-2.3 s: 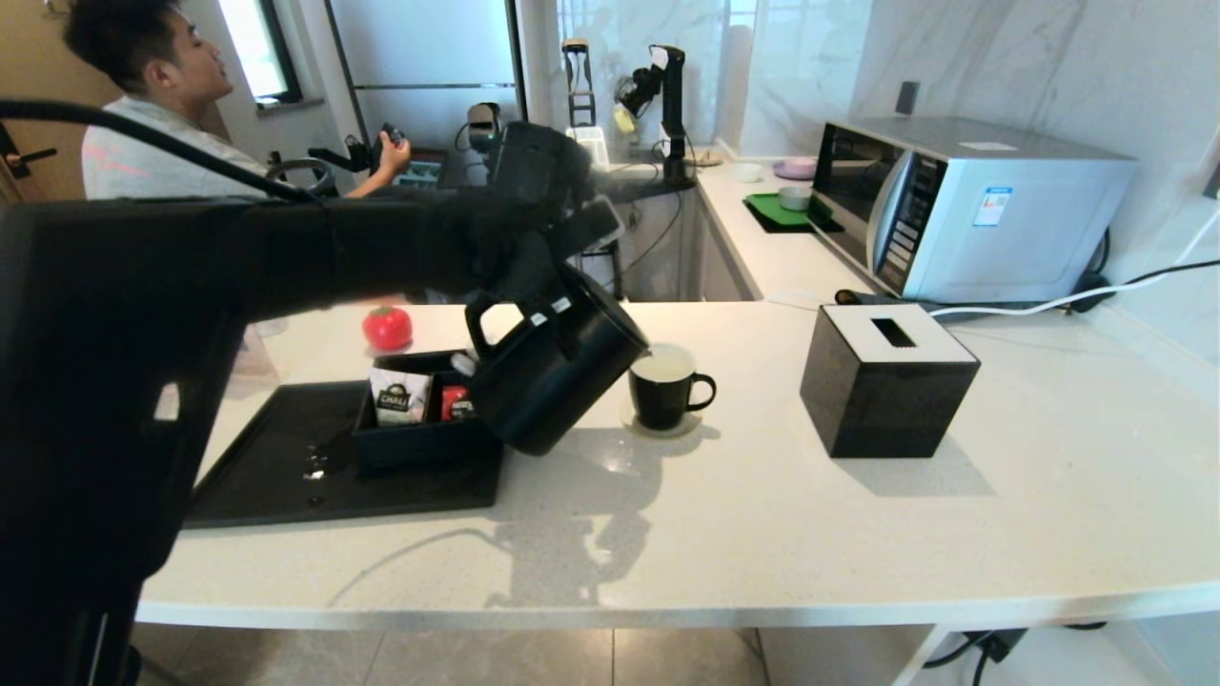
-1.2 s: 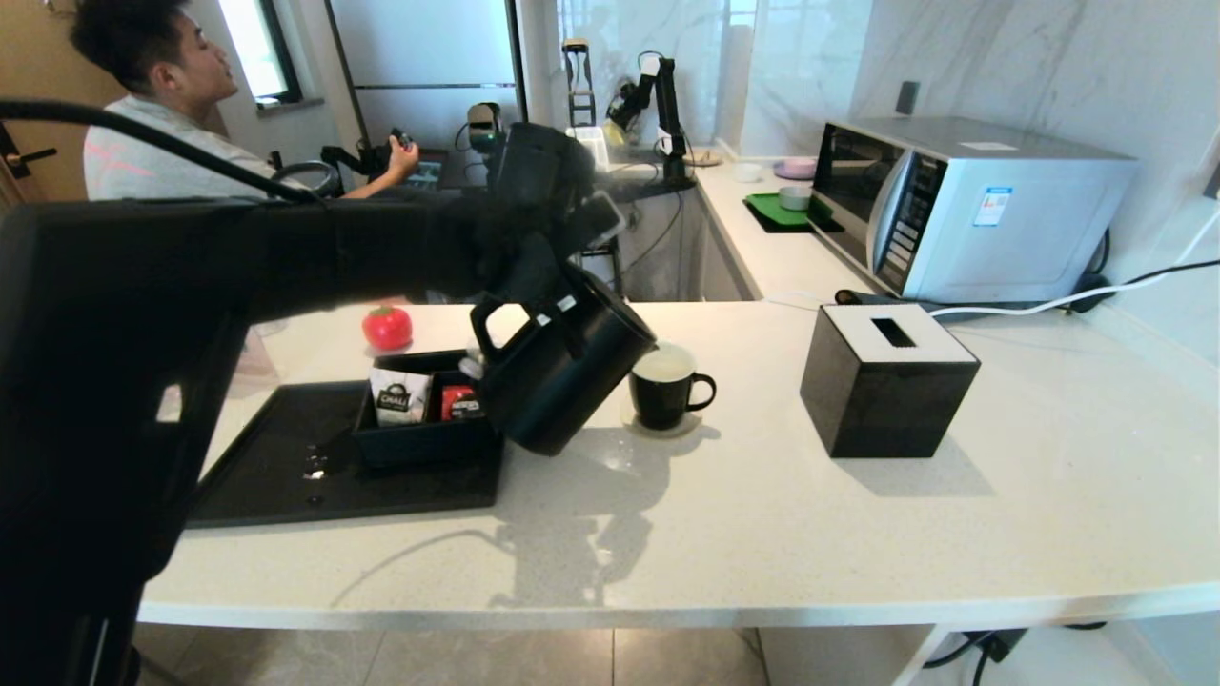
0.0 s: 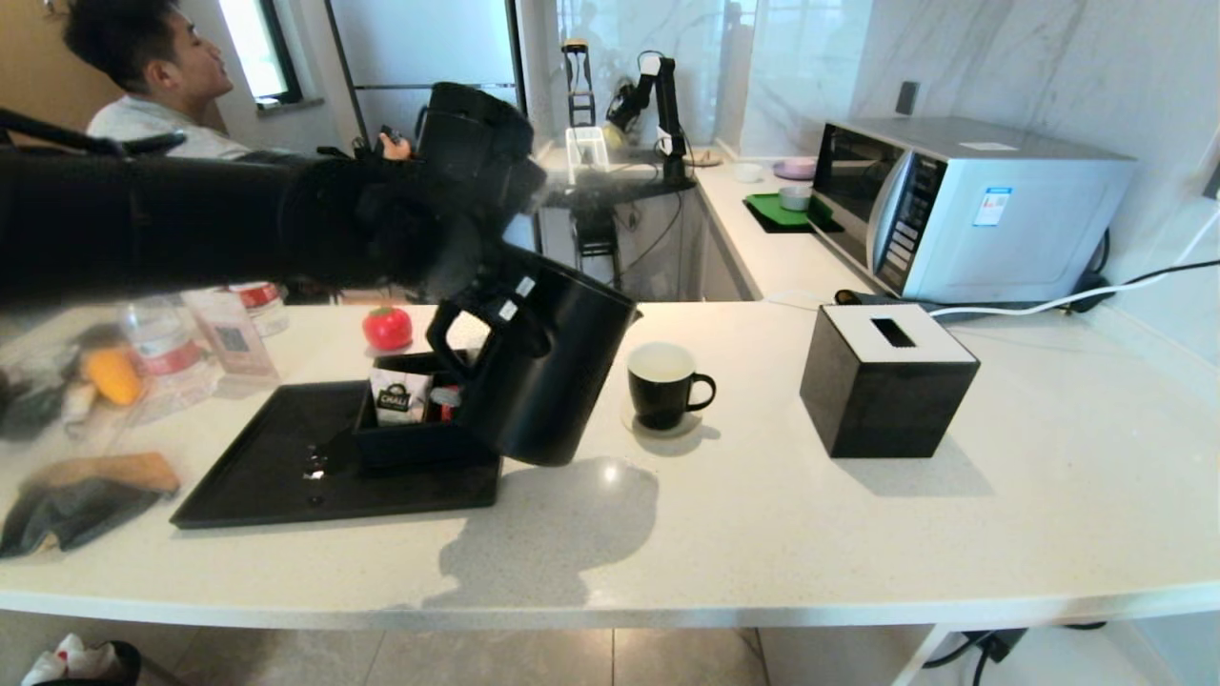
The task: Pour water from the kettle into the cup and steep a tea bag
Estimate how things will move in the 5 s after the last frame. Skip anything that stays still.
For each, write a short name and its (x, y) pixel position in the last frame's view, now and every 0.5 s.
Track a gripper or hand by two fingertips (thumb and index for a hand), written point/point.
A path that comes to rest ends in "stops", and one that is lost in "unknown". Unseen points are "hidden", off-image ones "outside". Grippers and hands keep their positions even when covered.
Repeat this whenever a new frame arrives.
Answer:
black kettle: (538, 354) (479, 335) (360, 322) (243, 324) (160, 351) (151, 353) (189, 382) (218, 392) (246, 390) (260, 387) (268, 385)
hand on the right: (383, 135)/(406, 139) (396, 135)/(414, 141) (394, 133)/(414, 137) (393, 132)/(415, 135) (393, 133)/(416, 138) (400, 139)/(419, 148) (405, 151)/(419, 163) (403, 154)/(421, 168) (405, 160)/(423, 173) (403, 153)/(421, 165) (399, 142)/(418, 151)
robot's left gripper: (466, 249)/(490, 264) (393, 224)/(423, 236) (231, 201)/(271, 209) (38, 210)/(89, 212) outside outside outside/(30, 314) (48, 342)/(86, 337) (91, 338)/(126, 334) (124, 337)/(156, 332) (138, 352)/(169, 346)

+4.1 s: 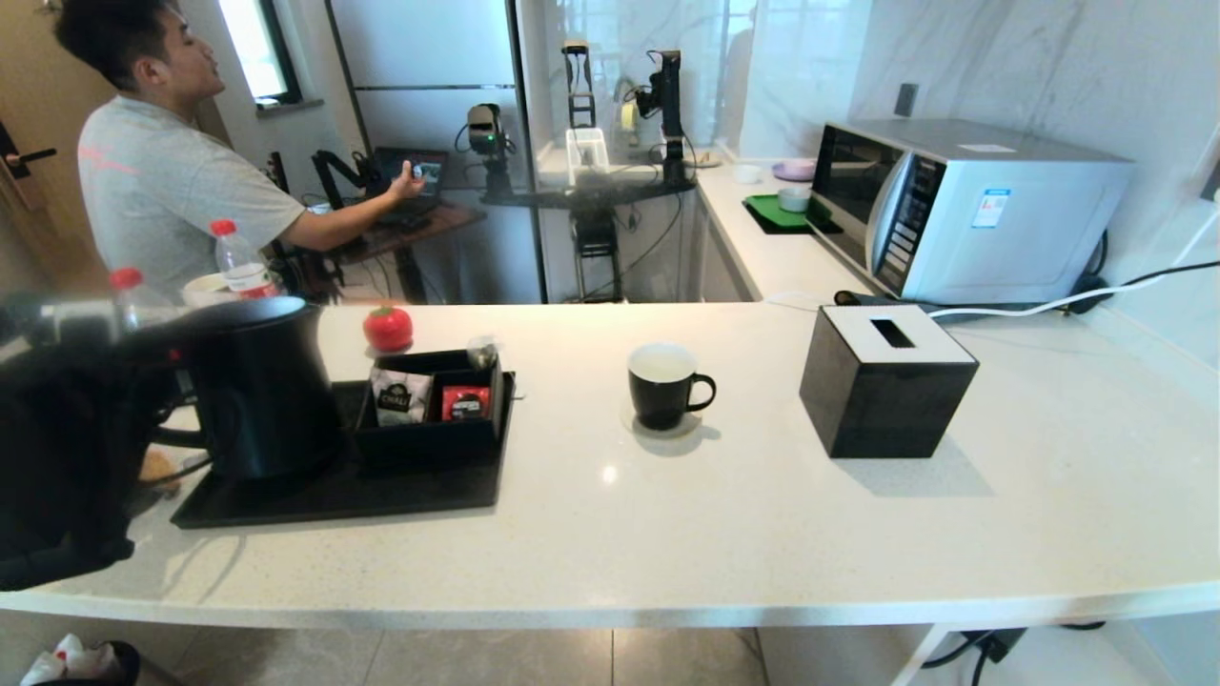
black kettle: (254, 389) (262, 387) (270, 385) (277, 383) stops
hand on the right: (406, 162)/(423, 175) (402, 150)/(420, 161) (398, 139)/(418, 147) (397, 129)/(418, 135) (411, 126)/(429, 135) (424, 124)/(441, 135) (429, 127)/(445, 138) (435, 130)/(450, 141) (436, 132)/(452, 143) (433, 132)/(448, 143) (406, 132)/(425, 140)
robot's left gripper: (102, 337)/(136, 333) (127, 339)/(159, 334) (140, 356)/(171, 350) (143, 360)/(174, 355) (129, 371)/(202, 359) (118, 382)/(214, 365) (105, 389)/(213, 371) (66, 428)/(188, 406) (65, 475)/(135, 462) (71, 460)/(75, 460) (187, 413)/(190, 413)

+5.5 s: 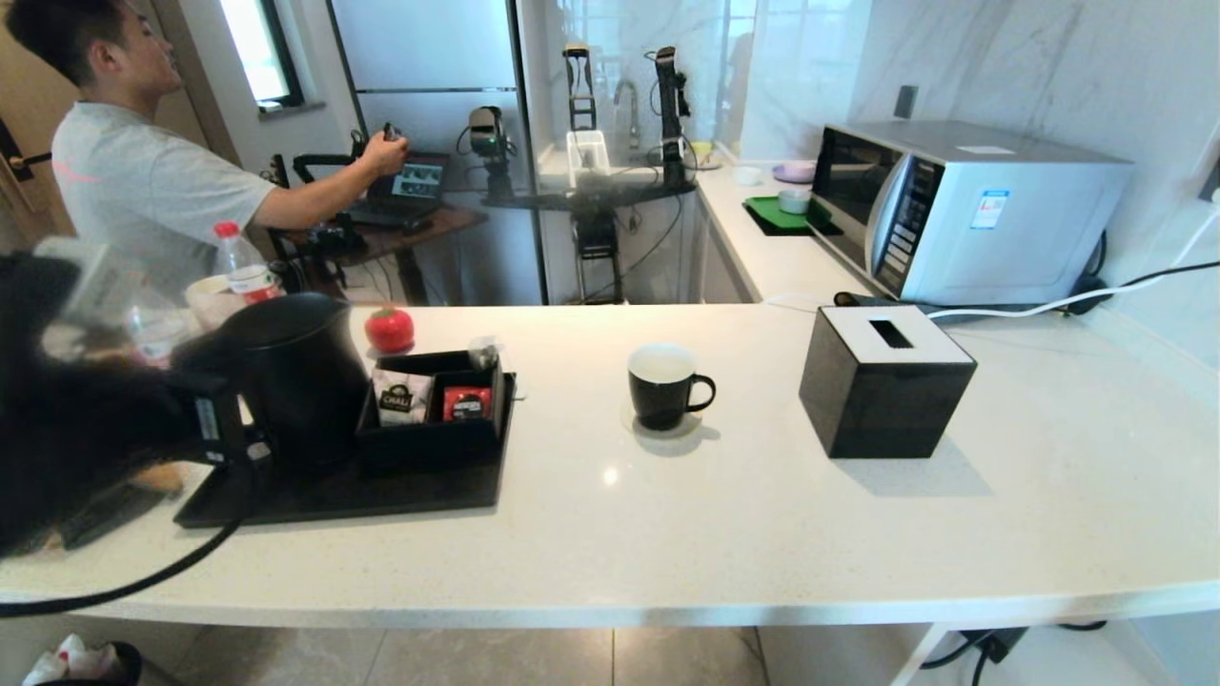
hand on the right: (381, 133)/(404, 137) (360, 137)/(386, 143) (376, 154)/(398, 152) outside outside (406, 183)/(431, 187) (406, 183)/(431, 185) (406, 183)/(431, 185) (406, 183)/(431, 185) (404, 179)/(428, 179) outside
hand on the left: outside (263, 164)/(278, 170) outside (297, 147)/(313, 152) (304, 149)/(319, 155) (308, 150)/(321, 157) (310, 152)/(324, 160) (311, 152)/(324, 160) (311, 152)/(324, 160) (308, 151)/(321, 159) outside
robot's left gripper: (251, 349)/(255, 350) (299, 340)/(302, 341) (361, 296)/(408, 305) (424, 317)/(488, 325) (436, 325)/(508, 331) (440, 327)/(512, 332) (435, 332)/(508, 337) (440, 335)/(513, 341) (459, 336)/(496, 339) (476, 336)/(478, 336) (467, 322)/(468, 322)

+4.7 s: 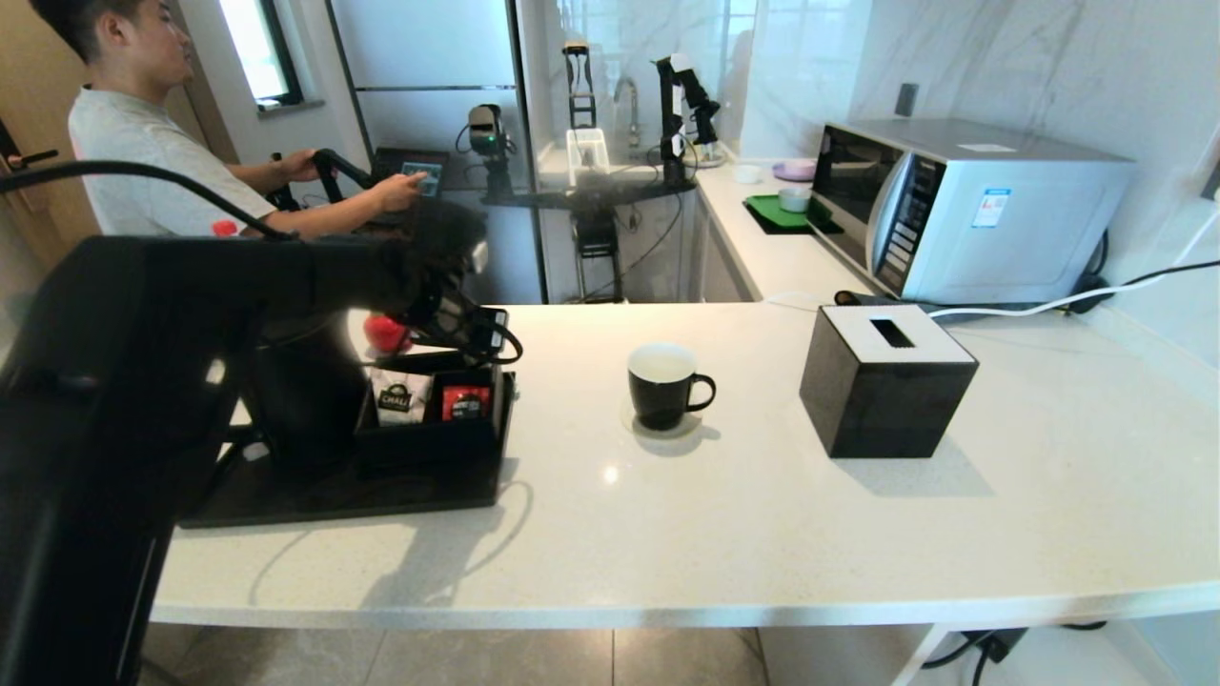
white tea bag with string: (484, 353) (472, 318) (460, 284) (451, 242) (474, 212) (509, 196) (532, 190) (562, 198) (562, 199) (569, 204) (593, 214)
hand on the right: (402, 175)/(425, 175) outside outside (387, 132)/(398, 141) outside outside outside outside outside outside outside
robot's left gripper: (474, 333)/(476, 333) (461, 308)/(463, 308) (445, 276)/(448, 276) (435, 233)/(437, 234) (459, 181)/(462, 181) (488, 169)/(491, 169) (514, 159)/(517, 159) (544, 170)/(547, 171) (544, 170)/(548, 170) (548, 176)/(551, 176) (575, 193)/(578, 194)
robot's right gripper: outside outside outside outside outside outside outside outside outside outside (853, 256)/(854, 255)

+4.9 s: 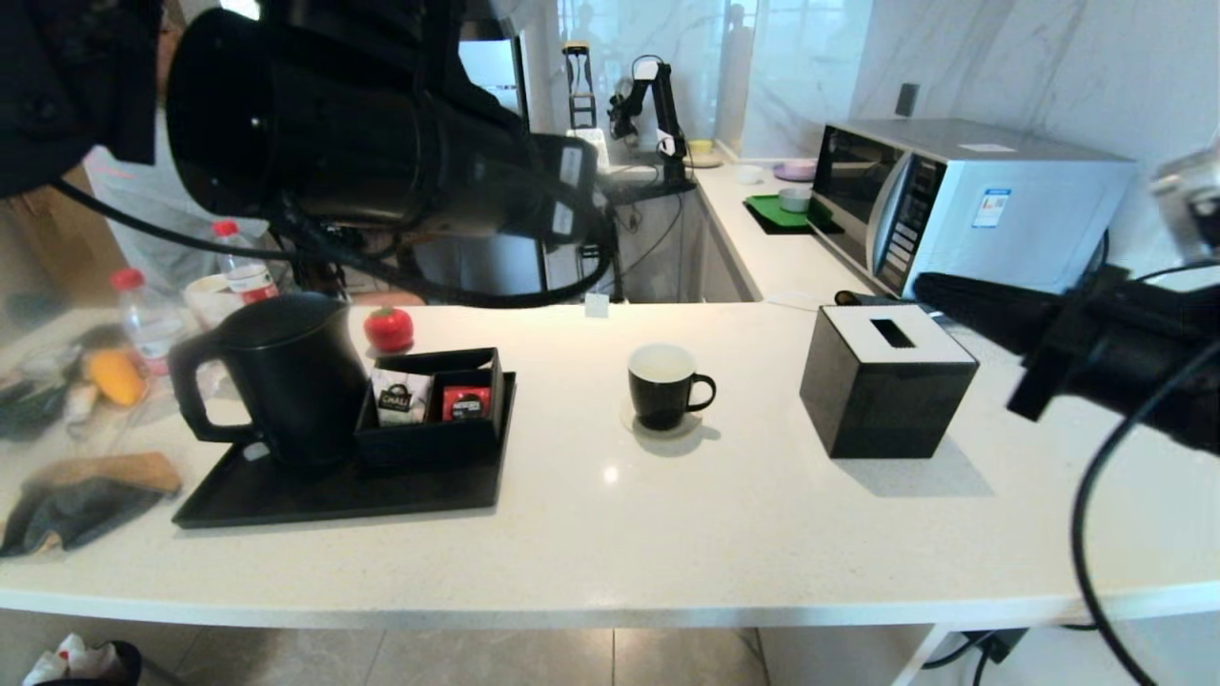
white tea bag with string: (589, 211) (605, 220) (620, 229) (633, 233) (641, 230) (644, 230) (648, 234) (653, 240) (649, 265) (645, 288) (659, 298)
robot's left gripper: (570, 188)/(573, 188) (586, 208)/(589, 208) (598, 212)/(601, 212) (611, 214)/(614, 215) (621, 211)/(625, 211) (620, 207)/(624, 208) (627, 210)/(630, 210) (633, 212)/(636, 212) (629, 225)/(632, 225) (616, 266)/(620, 266) (633, 270)/(636, 270)
robot's right gripper: (930, 260)/(932, 259) (738, 275)/(762, 256) (659, 304)/(703, 267) (608, 320)/(662, 272) (593, 316)/(650, 267) (589, 318)/(646, 271) (608, 306)/(636, 282) (625, 290)/(626, 289) (632, 281)/(633, 280) (650, 256)/(651, 255) (656, 244)/(657, 242)

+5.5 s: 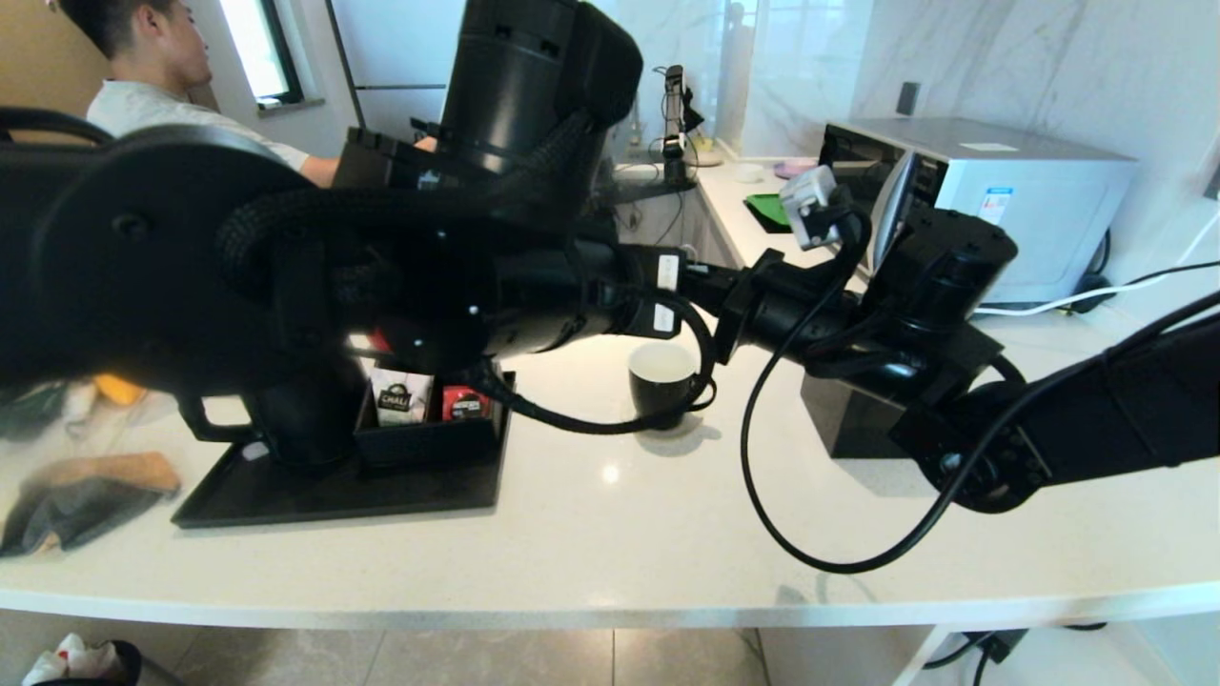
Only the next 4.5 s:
white tea bag with string: (669, 301) (666, 327) (660, 353) (661, 353) (690, 367) (710, 384) (683, 392) (662, 392) (744, 357) (722, 375)
hand on the right: (423, 139)/(440, 143) (439, 132)/(453, 139) (448, 128)/(461, 139) (429, 118)/(441, 129) (401, 124)/(412, 139) (382, 140)/(392, 157) (389, 158)/(400, 170) (397, 171)/(409, 179) stops
hand on the left: outside outside outside outside outside (273, 177)/(288, 185) (280, 171)/(295, 181) (290, 164)/(306, 175) (300, 160)/(313, 171) (303, 158)/(315, 170)
robot's left gripper: (638, 276)/(641, 276) (631, 303)/(634, 303) (623, 320)/(626, 320) (624, 321)/(627, 321) (610, 318)/(638, 320) (571, 325)/(658, 333) (528, 364)/(636, 373) (530, 394)/(571, 398) (481, 430)/(484, 430) (445, 443)/(448, 443)
robot's right gripper: (657, 243)/(658, 242) (658, 253)/(659, 252) (658, 256)/(660, 255) (658, 255)/(660, 254) (658, 257)/(660, 256) (666, 251)/(667, 250) (690, 239)/(691, 238) (706, 236)/(708, 235) stops

